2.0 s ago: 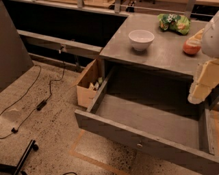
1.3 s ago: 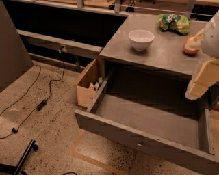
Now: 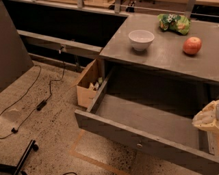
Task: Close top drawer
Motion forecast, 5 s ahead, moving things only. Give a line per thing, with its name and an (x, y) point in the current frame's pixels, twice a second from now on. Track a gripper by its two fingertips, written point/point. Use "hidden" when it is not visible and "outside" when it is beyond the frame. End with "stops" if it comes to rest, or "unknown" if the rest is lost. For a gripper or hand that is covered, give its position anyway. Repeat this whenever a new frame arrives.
grey wooden top drawer: (150, 116) (150, 116) (150, 116) (150, 116) (150, 116) (150, 116) (150, 116) (150, 113) (151, 110) (152, 106) (152, 104)
robot gripper: (193, 119)/(193, 124) (191, 130)/(190, 134) (189, 144)/(188, 148) (184, 156)/(183, 160) (177, 162)/(176, 166) (173, 158)/(172, 162) (170, 152)/(169, 156) (169, 148)/(167, 152) (168, 141)/(166, 145) (167, 134)/(165, 138) (166, 130)/(164, 134)

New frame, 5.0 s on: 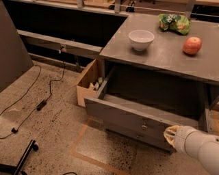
grey wooden top drawer: (152, 104) (153, 102) (154, 99) (154, 96) (155, 94) (156, 91) (156, 90) (157, 87) (157, 86) stops
robot gripper: (166, 130)/(164, 134) (172, 127)/(171, 131) (174, 123)/(173, 127) (175, 120)/(173, 124) (173, 117)/(171, 120) (169, 113)/(168, 116) (165, 109)/(164, 112) (162, 104)/(161, 108) (162, 102)/(161, 105) (164, 105)/(163, 108) (166, 108)/(165, 112)

